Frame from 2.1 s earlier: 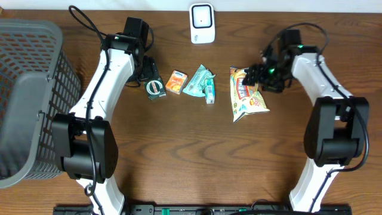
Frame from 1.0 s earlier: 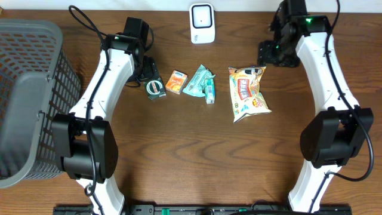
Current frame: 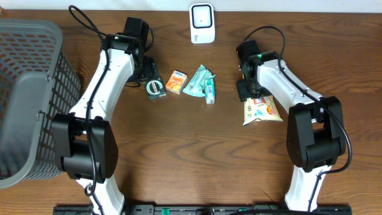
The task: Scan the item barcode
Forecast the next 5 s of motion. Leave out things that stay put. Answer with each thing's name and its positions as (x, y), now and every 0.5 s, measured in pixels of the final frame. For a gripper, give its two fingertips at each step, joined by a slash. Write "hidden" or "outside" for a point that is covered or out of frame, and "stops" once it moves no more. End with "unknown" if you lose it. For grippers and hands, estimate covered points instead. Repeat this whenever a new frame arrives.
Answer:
yellow snack bag: (258, 99) (247, 97) (247, 95) (243, 80) (218, 30) (227, 13) (259, 18) (296, 30) (341, 51) stops
robot's right gripper: (246, 97)/(262, 93) (228, 89)/(243, 86) (236, 99)/(255, 95) (243, 87)/(243, 87) (224, 11)/(224, 11) (204, 4)/(204, 4) (221, 10)/(221, 10) (322, 43)/(347, 46) (289, 48)/(311, 54) (222, 76)/(240, 78) (206, 86)/(220, 85)

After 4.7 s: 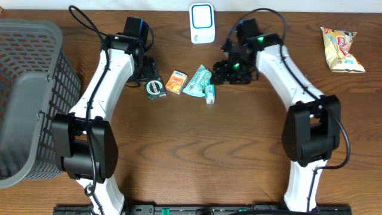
small teal tissue pack: (209, 91) (209, 91) (213, 91) (242, 85) (236, 91) (233, 90) (231, 90) (225, 77) (215, 56) (215, 57) hidden
robot's right gripper: (210, 82)/(227, 82) (202, 89)/(216, 88) (211, 93)/(214, 93) (244, 85)/(246, 84) (221, 94)/(241, 90) (227, 84)/(247, 82) (230, 85)/(243, 88) (233, 89)/(233, 89) (217, 56)/(217, 56) (217, 56)/(217, 56) (215, 76)/(215, 76)

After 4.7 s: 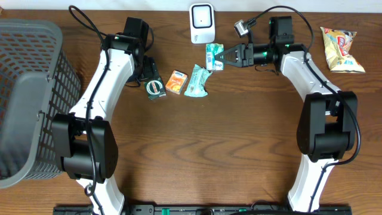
small teal tissue pack: (215, 57) hidden hidden hidden hidden (309, 55) (309, 58) hidden hidden (309, 59) (309, 59)
robot's right gripper: (216, 58)/(216, 58) (228, 41)/(228, 41) (210, 6)/(210, 6) (205, 7)/(205, 7) (225, 12)/(225, 12) (306, 45)/(334, 41) (265, 60)/(286, 65) (228, 75)/(249, 77) (208, 81)/(229, 79) (199, 86)/(220, 83) (199, 77)/(222, 79)

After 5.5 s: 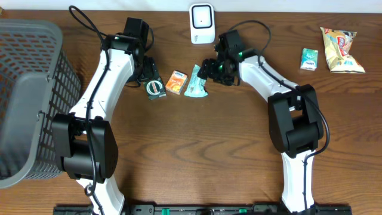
mint green soft packet: (198, 81) (200, 74) (204, 60) (206, 48) (205, 48) (210, 32) (215, 12) (211, 14) (213, 12) (215, 12) (228, 37)
robot's right gripper: (198, 74)/(213, 79) (196, 80)/(196, 80) (201, 68)/(201, 68) (203, 44)/(203, 44) (203, 46)/(203, 46) (200, 4)/(200, 4) (213, 10)/(213, 10) (208, 15)/(208, 15) (211, 12)/(211, 12) (214, 15)/(214, 15) (240, 25)/(240, 25)

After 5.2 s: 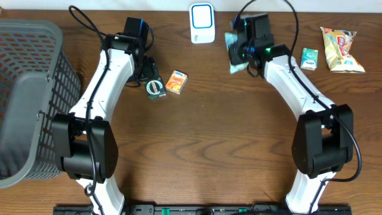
mint green soft packet: (236, 53) hidden (240, 99) hidden (241, 102) (232, 80) (218, 46) (203, 12) (204, 5) (263, 25) (320, 45)
robot's right gripper: (235, 49)/(235, 49) (255, 73)/(255, 73) (234, 99)/(244, 93) (222, 94)/(241, 84) (235, 103)/(246, 99) (232, 70)/(232, 70) outside outside (209, 6)/(210, 6) (280, 1)/(280, 0) (297, 33)/(325, 34)

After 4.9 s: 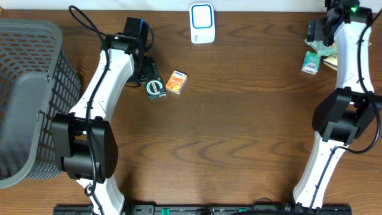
small orange tissue pack: (176, 82) (176, 82) (176, 82) (176, 82) (210, 58) (229, 44) (215, 49) (208, 48) (210, 26) (213, 3) hidden
robot's right gripper: (312, 33)/(343, 34) (232, 39)/(249, 41) (176, 82)/(193, 85) (180, 85)/(180, 85) (209, 68)/(209, 68) (234, 45)/(234, 45) (211, 55)/(211, 55) (210, 56)/(210, 56) (237, 18)/(237, 18) outside (212, 16)/(212, 16)

